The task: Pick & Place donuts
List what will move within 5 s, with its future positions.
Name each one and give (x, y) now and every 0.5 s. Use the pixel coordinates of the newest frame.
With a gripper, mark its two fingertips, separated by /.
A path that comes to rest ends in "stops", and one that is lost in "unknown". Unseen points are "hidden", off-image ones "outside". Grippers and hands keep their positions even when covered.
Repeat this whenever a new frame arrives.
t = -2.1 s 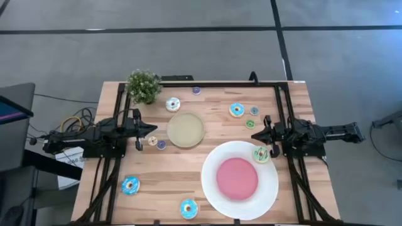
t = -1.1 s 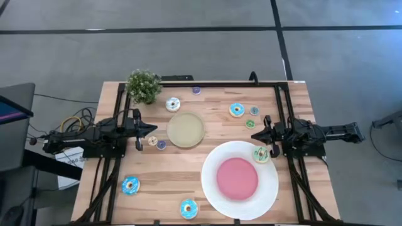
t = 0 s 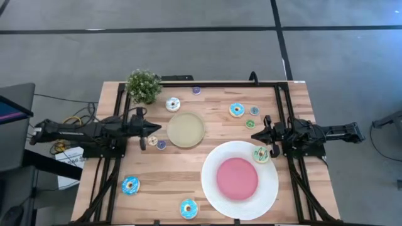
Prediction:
robot's left gripper: (163, 127)/(163, 127) (161, 128)/(161, 128) (155, 140)/(157, 144) (154, 139)/(153, 151) (154, 136)/(152, 148) (153, 138)/(151, 147) (152, 138)/(151, 148) (150, 139)/(150, 149) (149, 141)/(149, 148) (148, 136)/(149, 143) (182, 123)/(184, 130)

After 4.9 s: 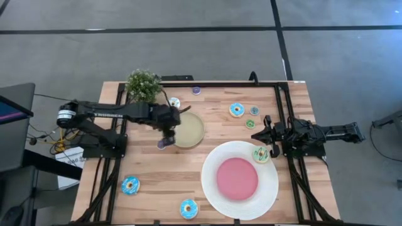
robot's left gripper: (175, 124)/(177, 132) (197, 122)/(199, 129) (198, 120)/(199, 127) (197, 121)/(199, 128) (197, 120)/(199, 127) (196, 117)/(198, 126) (207, 113)/(208, 119) (226, 125)/(226, 125) (234, 130)/(234, 130) (202, 128)/(202, 128) (163, 120)/(163, 120)
robot's right gripper: (251, 137)/(251, 137) (251, 137)/(251, 137) (251, 136)/(251, 136) (251, 136)/(251, 136) (251, 136)/(251, 136) (251, 136)/(251, 136) (251, 136)/(251, 136) (251, 136)/(251, 136) (251, 136)/(251, 136) (247, 129)/(247, 129) (245, 126)/(245, 126)

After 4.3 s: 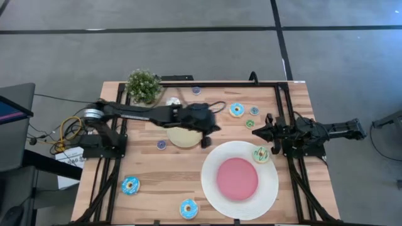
green striped donut: (261, 154) (261, 154) (261, 154) (261, 154) (261, 154) (261, 154) hidden hidden hidden (235, 150) (229, 149)
robot's left gripper: (220, 129)/(220, 129) (175, 123)/(175, 123) (155, 121)/(155, 121) stops
robot's right gripper: (251, 132)/(251, 132) (240, 124)/(240, 124) (252, 137)/(256, 135) (263, 142)/(270, 134) (262, 149)/(268, 142) (260, 152)/(266, 145) (260, 155)/(266, 148) (260, 154)/(264, 149) (247, 153)/(252, 149) (236, 163)/(241, 159) (230, 155)/(236, 151)

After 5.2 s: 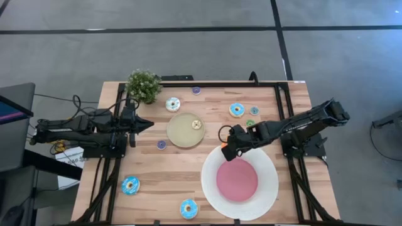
green striped donut: (229, 149) hidden (229, 149) (228, 150) (230, 150) (230, 146) (236, 154) (246, 171) (241, 177) (241, 177) (245, 176)
robot's right gripper: (228, 151)/(236, 146) (224, 155)/(232, 149) (220, 158)/(227, 150) (219, 154)/(222, 151) (221, 152)/(223, 150) (225, 151)/(226, 150) (229, 139)/(229, 139) (247, 169)/(247, 169) (241, 180)/(241, 180) (243, 174)/(243, 174) (250, 172)/(250, 172)

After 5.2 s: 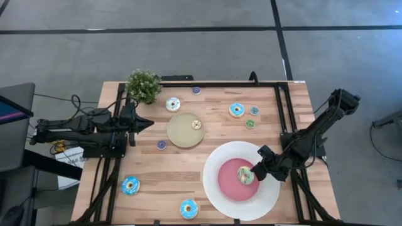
robot's left gripper: (155, 122)/(155, 122) (155, 122)/(155, 122) (155, 122)/(155, 122) (155, 117)/(156, 124) (157, 112)/(160, 123) (162, 117)/(170, 123) (161, 143)/(170, 147) (144, 171)/(154, 171) (135, 179)/(144, 182) (128, 185)/(137, 188) (130, 186)/(139, 189)
robot's right gripper: (251, 170)/(252, 170) (255, 167)/(256, 166) (245, 143)/(246, 142) (230, 116)/(232, 115) (224, 123)/(231, 119) (253, 124)/(259, 118) (260, 121)/(265, 116) stops

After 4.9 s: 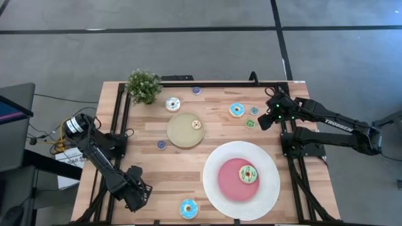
blue frosted donut: hidden hidden (168, 170) (221, 153) hidden hidden hidden hidden hidden hidden hidden
robot's left gripper: (130, 185)/(138, 188) (134, 187)/(139, 189) (177, 173)/(181, 175) (226, 159)/(229, 162) (231, 172)/(234, 175) (232, 174)/(235, 177) (231, 173)/(234, 177) (229, 176)/(233, 179) (227, 173)/(230, 176) stops

